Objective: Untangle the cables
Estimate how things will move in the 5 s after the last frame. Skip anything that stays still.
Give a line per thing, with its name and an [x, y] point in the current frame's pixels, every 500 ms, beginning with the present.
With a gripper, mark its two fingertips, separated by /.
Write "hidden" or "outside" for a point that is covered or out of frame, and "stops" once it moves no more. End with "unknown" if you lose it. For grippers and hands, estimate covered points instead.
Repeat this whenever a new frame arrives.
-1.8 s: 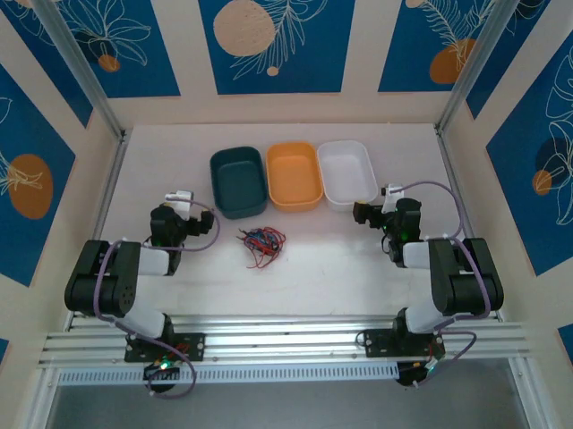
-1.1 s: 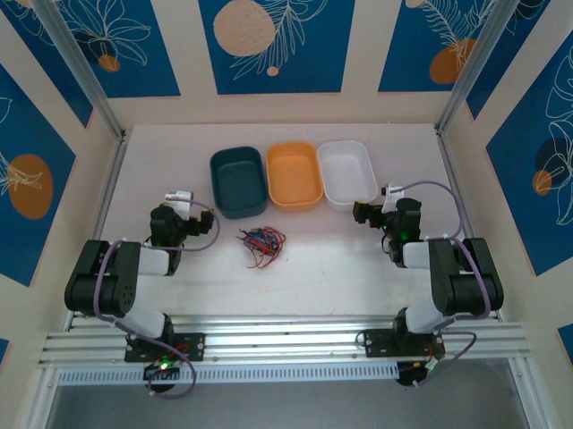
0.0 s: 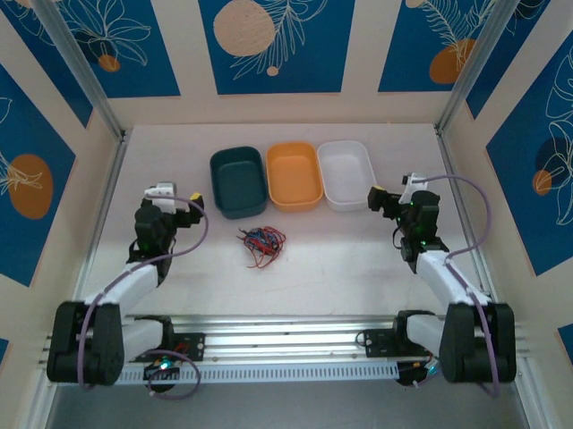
red cable: [266, 248] [266, 248] [264, 252] [262, 258] [262, 260] [262, 260] [280, 234] [297, 209] [325, 183] [356, 157] [355, 138]
robot's left gripper: [162, 195]/[194, 195] [201, 214]/[230, 213] [241, 230]/[257, 231] [239, 257]/[245, 257] [242, 254]/[245, 254] [243, 255]/[245, 255] [239, 253]/[239, 253] stops
robot's right gripper: [377, 189]/[408, 193] [343, 210]/[374, 214] [316, 221]/[340, 224] [285, 227]/[296, 227] [270, 236]/[279, 235] [278, 236]/[278, 236] [291, 211]/[291, 211] [331, 169]/[332, 169] [383, 125]/[383, 125] [395, 87]/[395, 87] [383, 74]/[383, 74]

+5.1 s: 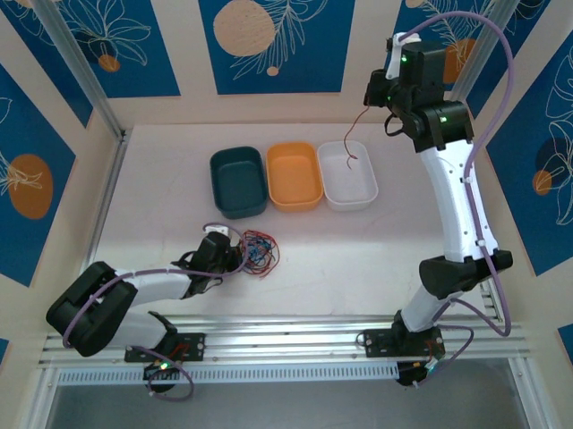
red cable: [354, 135] [353, 162] [346, 181] [340, 188] [338, 187] [335, 184] [333, 182] [335, 184] [337, 186] [339, 187] [342, 189]
robot's left gripper: [238, 254]/[238, 254] [239, 254]/[239, 254] [238, 253]/[238, 253] [238, 251]/[238, 251] [231, 250]/[240, 249] [217, 249]/[238, 246] [215, 247]/[244, 243] [221, 244]/[250, 241] stops
robot's right gripper: [380, 77]/[380, 77] [374, 129]/[374, 129] [361, 151]/[361, 151] [349, 174]/[349, 174] [348, 171]/[358, 171] [350, 157]/[364, 157] [319, 168]/[334, 166] [303, 165]/[319, 157] [308, 163]/[316, 159] [319, 156]/[319, 156] [359, 154]/[359, 154]

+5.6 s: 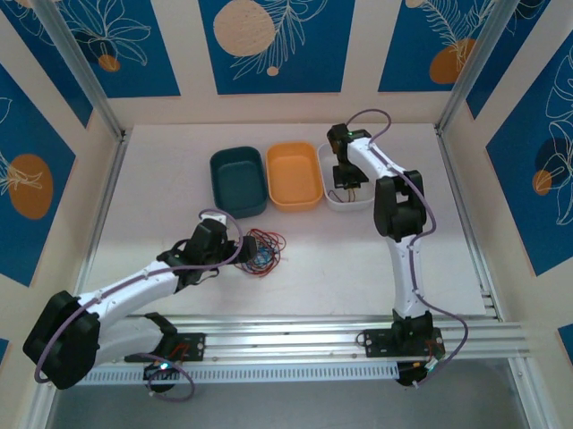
red cable: [267, 245] [267, 245] [267, 245] [267, 245] [267, 245] [267, 245] [270, 239] [274, 231] [278, 223] [286, 219] [294, 214]
robot's left gripper: [223, 247]/[252, 244] [223, 247]/[252, 244] [223, 247]/[252, 244] [223, 246]/[252, 243] [222, 243]/[247, 238] [227, 246]/[247, 241] [230, 249]/[246, 245] [234, 250]/[245, 247] [235, 251]/[245, 248] [234, 249]/[246, 246] [226, 232]/[247, 229]
robot's right gripper: [355, 187]/[355, 187] [351, 185]/[357, 184] [349, 163]/[362, 162] [321, 185]/[337, 184] [283, 240]/[295, 235] [282, 246]/[291, 243] [284, 237]/[285, 237] [285, 228]/[285, 228] [295, 214]/[295, 214] [312, 201]/[312, 201] [318, 195]/[318, 195]

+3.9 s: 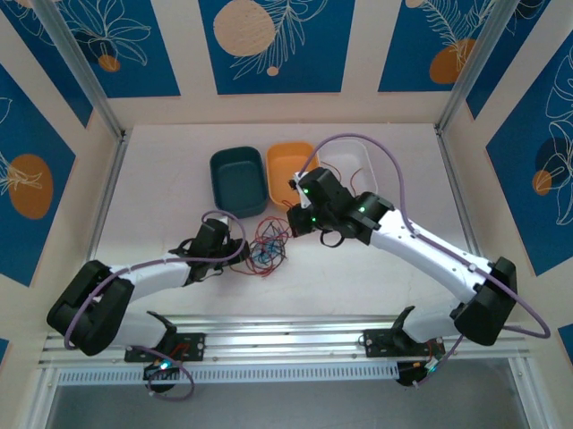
red cable: [277, 224] [285, 220] [293, 215] [299, 203] [302, 191] [312, 183] [335, 168] [352, 152] [345, 133] [347, 140] [352, 164]
robot's left gripper: [235, 251]/[245, 248] [235, 251]/[246, 248] [227, 237]/[246, 233] [237, 220]/[257, 223] [249, 217]/[268, 222] [266, 201]/[278, 206] [265, 209]/[265, 209] [250, 205]/[274, 216] [229, 221]/[255, 231] [214, 228]/[243, 236] [214, 231]/[243, 237]
robot's right gripper: [293, 217]/[293, 216] [309, 203]/[309, 203] [317, 195]/[318, 195] [320, 188]/[321, 188] [323, 179]/[323, 179] [318, 179]/[318, 179] [361, 163]/[361, 163] [364, 131]/[365, 131] [371, 103]/[371, 103] [360, 113]/[360, 113] [362, 156]/[362, 156]

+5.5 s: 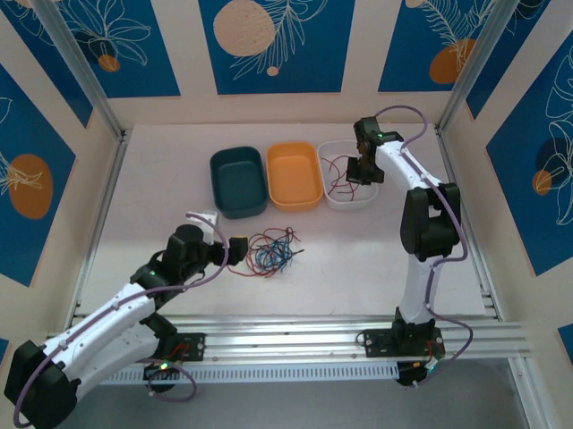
robot's left gripper: [215, 233]/[244, 238] [215, 234]/[244, 238] [215, 234]/[244, 238] [215, 234]/[244, 238] [215, 240]/[245, 240] [203, 245]/[232, 237] [195, 253]/[222, 241] [196, 254]/[223, 242] [205, 250]/[231, 241] [215, 245]/[239, 237] [217, 247]/[242, 239]
robot's right gripper: [360, 181]/[360, 181] [358, 187]/[360, 188] [357, 170]/[371, 172] [358, 185]/[373, 188] [311, 215]/[329, 214] [272, 238]/[287, 233] [269, 246]/[276, 243] [269, 245]/[269, 245] [265, 225]/[265, 225] [280, 231]/[280, 231] [279, 226]/[279, 226]

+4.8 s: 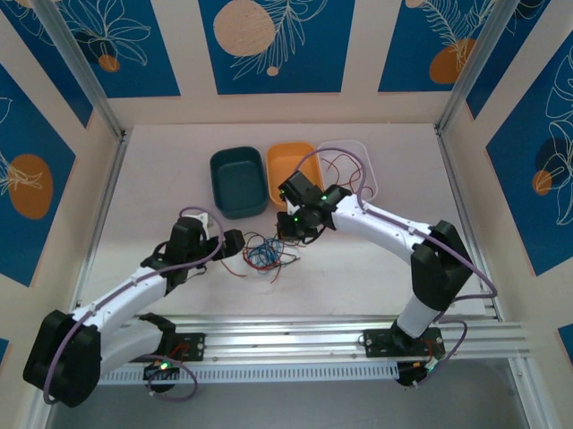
red cable: [270, 250] [273, 234] [289, 207] [308, 177] [323, 165] [333, 164] [344, 163] [348, 173] [346, 178] stops
tangle of blue, black and red cables: [266, 254] [273, 260] [276, 262] stops
robot's right gripper: [283, 236]/[283, 236] [278, 214]/[279, 214] [287, 186]/[287, 186] [312, 147]/[312, 147] [355, 108]/[356, 108] [369, 95]/[369, 95] [363, 113]/[363, 113] [350, 152]/[350, 152] [347, 168]/[347, 168] [341, 174]/[351, 175] [335, 150]/[365, 152]

